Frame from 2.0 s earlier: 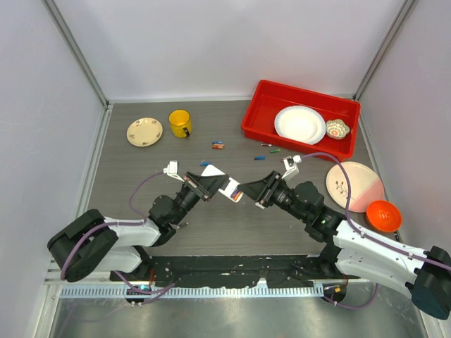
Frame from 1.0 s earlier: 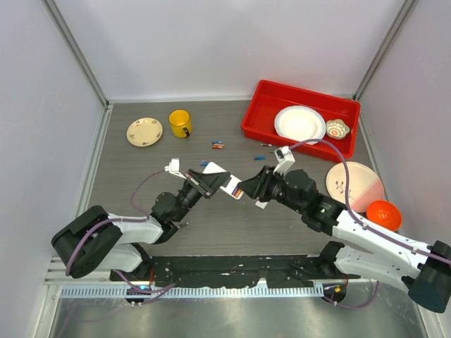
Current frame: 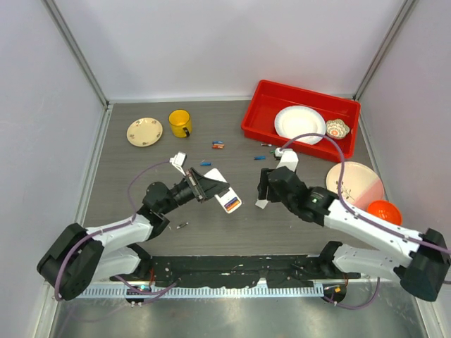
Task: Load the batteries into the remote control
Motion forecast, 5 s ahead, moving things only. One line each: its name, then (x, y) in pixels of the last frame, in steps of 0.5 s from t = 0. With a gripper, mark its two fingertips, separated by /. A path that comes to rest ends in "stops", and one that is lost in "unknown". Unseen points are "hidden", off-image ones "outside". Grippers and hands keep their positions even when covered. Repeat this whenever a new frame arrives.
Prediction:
white remote control: (223, 191) (221, 201) (219, 209) (218, 211) (218, 211) (218, 211) (218, 211) (219, 211) (219, 207) (222, 199) (224, 193)
orange battery: (232, 206) (229, 216) (226, 226) (225, 227) (225, 227) (225, 227) (225, 227) (226, 227) (227, 223) (231, 213) (235, 206)
robot's left gripper: (228, 185)/(229, 185) (226, 202)/(226, 202) (226, 204)/(226, 204) (225, 205)/(225, 204) (225, 205)/(225, 204) (225, 205)/(225, 204) (225, 205)/(225, 205) (225, 205)/(226, 205) (226, 202)/(226, 202) (225, 187)/(225, 187) (230, 186)/(231, 185)
robot's right gripper: (259, 188)/(276, 187) (258, 204)/(276, 199) (257, 212)/(277, 204) (258, 202)/(278, 197) (254, 198)/(273, 194) (255, 200)/(268, 196) (254, 202)/(269, 199) (256, 204)/(269, 200) (259, 204)/(271, 202) (253, 194)/(266, 191) (248, 206)/(250, 205)

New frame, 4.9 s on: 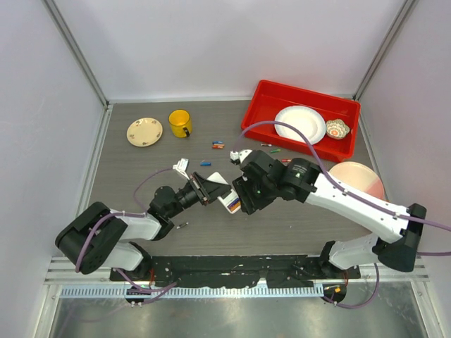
white remote control: (225, 193) (221, 195) (218, 197) (213, 199) (210, 201) stops
white battery cover: hidden hidden hidden hidden (278, 168) (275, 177) (272, 186) (269, 195) (266, 205) stops
orange battery: (235, 206) (232, 208) (229, 210) (225, 212) (222, 214) stops
robot's left gripper: (230, 186)/(230, 185) (230, 185)/(230, 184) (223, 190)/(223, 189) (215, 191)/(216, 191) (215, 193)/(215, 193) stops
robot's right gripper: (243, 209)/(254, 202) (251, 198)/(251, 197) (271, 175)/(288, 177) (272, 162)/(285, 171) (275, 159)/(287, 169) (275, 161)/(287, 170) (277, 162)/(286, 168) (264, 181)/(276, 182) (261, 205)/(273, 201) (258, 208)/(274, 203) (258, 209)/(273, 206)

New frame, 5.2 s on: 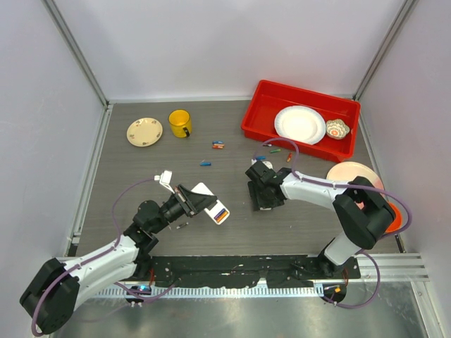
white remote control: (210, 204) (210, 204) (209, 205) (211, 205) (218, 201) (225, 202) (226, 203) stops
white battery cover: (265, 206) (264, 206) (264, 206) (268, 209) hidden (252, 220) (247, 219) (242, 218) stops
orange battery: (221, 217) (221, 217) (221, 218) (222, 218) (228, 214) (234, 217) (235, 219) hidden hidden hidden hidden
robot's left gripper: (215, 197)/(216, 196) (215, 197)/(215, 196) (214, 198)/(215, 198) (215, 199)/(216, 199) (222, 194)/(223, 194) (231, 198)/(232, 197) (233, 197)/(234, 196) stops
robot's right gripper: (257, 209)/(272, 206) (256, 208)/(273, 207) (258, 207)/(272, 207) (264, 208)/(278, 206) (249, 215)/(261, 206) (249, 226)/(259, 215) (241, 225)/(251, 215) stops

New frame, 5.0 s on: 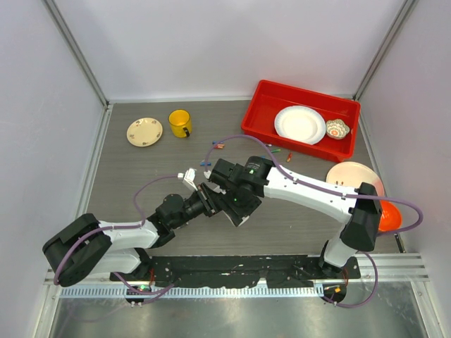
robot's right gripper: (238, 223)/(248, 213) (237, 222)/(248, 212) (237, 222)/(248, 212) (237, 223)/(248, 213) (233, 223)/(248, 210) (229, 220)/(246, 205) (243, 197)/(265, 188) (248, 198)/(265, 197) (241, 205)/(250, 203) (239, 212)/(247, 210) (240, 214)/(244, 213)

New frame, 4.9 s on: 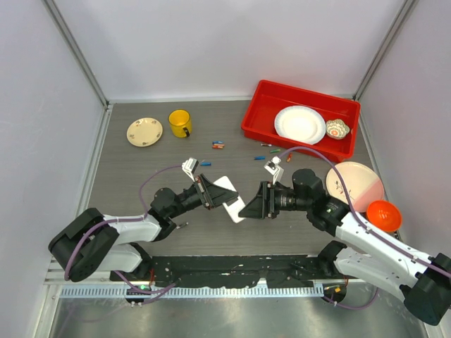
white remote control: (230, 199) (230, 199) (230, 199) (231, 200) (231, 197) (231, 195) (232, 199) (232, 209) (233, 210) (232, 202) (231, 196)
white battery cover: (238, 215) (237, 214) (236, 215) (235, 216) (235, 214) (235, 212) (235, 215) (235, 225) (236, 226) (237, 217) (237, 211)
robot's left gripper: (238, 193)/(237, 192) (237, 193)/(237, 193) (241, 195)/(241, 195) (243, 196)/(243, 195) (243, 194)/(243, 194) (242, 190)/(243, 190) (242, 193)/(243, 193) (242, 204)/(242, 204) (243, 206)/(244, 206) (239, 194)/(240, 194) (238, 186)/(239, 186)
robot's right gripper: (239, 214)/(245, 213) (239, 214)/(242, 213) (237, 215)/(240, 216) (235, 215)/(237, 215) (235, 212)/(237, 212) (236, 207)/(238, 207) (234, 199)/(237, 201) (237, 197)/(241, 198) (237, 203)/(241, 202) (238, 203)/(244, 202) (237, 206)/(242, 206)

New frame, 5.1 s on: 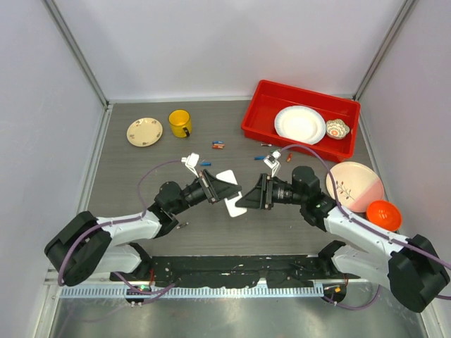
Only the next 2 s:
white remote control: (231, 194) (243, 190) (272, 186) (265, 189) (258, 191)
white battery cover: (237, 209) (248, 205) (277, 198) (273, 199) (268, 201)
robot's left gripper: (240, 186)/(240, 186) (237, 184)/(240, 181) (201, 179)/(212, 171) (189, 195)/(202, 187) (183, 203)/(198, 194)
robot's right gripper: (236, 204)/(240, 204) (237, 204)/(238, 203) (275, 187)/(279, 186) (272, 193)/(276, 190) (255, 192)/(276, 184)

